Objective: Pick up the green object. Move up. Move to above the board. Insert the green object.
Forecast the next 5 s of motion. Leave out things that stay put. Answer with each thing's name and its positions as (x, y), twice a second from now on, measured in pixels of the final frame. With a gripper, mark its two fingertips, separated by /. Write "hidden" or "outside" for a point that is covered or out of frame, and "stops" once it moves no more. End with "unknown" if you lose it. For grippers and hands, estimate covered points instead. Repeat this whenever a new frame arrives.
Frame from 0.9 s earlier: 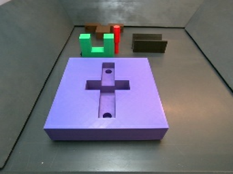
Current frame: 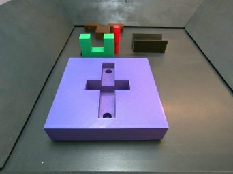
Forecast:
green U-shaped block: (97, 47) (97, 47) (97, 47) (97, 47) (98, 46) (98, 45) (98, 43) (97, 31) (97, 18) hidden hidden
gripper: (126, 1)/(100, 1) (127, 10)/(99, 9) (125, 25)/(97, 24) (123, 39)/(96, 38) (117, 48)/(101, 47) (116, 46)/(104, 45) (116, 47)/(104, 47) (117, 47)/(105, 46) (118, 23)/(105, 22) outside outside

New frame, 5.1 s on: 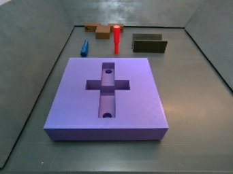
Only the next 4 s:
green U-shaped block: hidden hidden (96, 17) (100, 36) (104, 55) (109, 66) (107, 68) (105, 69) (106, 70)
gripper: outside outside (129, 8)/(107, 8) (132, 41)/(112, 41) (133, 53)/(115, 53) (134, 64)/(116, 64) (131, 64)/(113, 64) (131, 64)/(114, 65) (130, 72)/(114, 72)

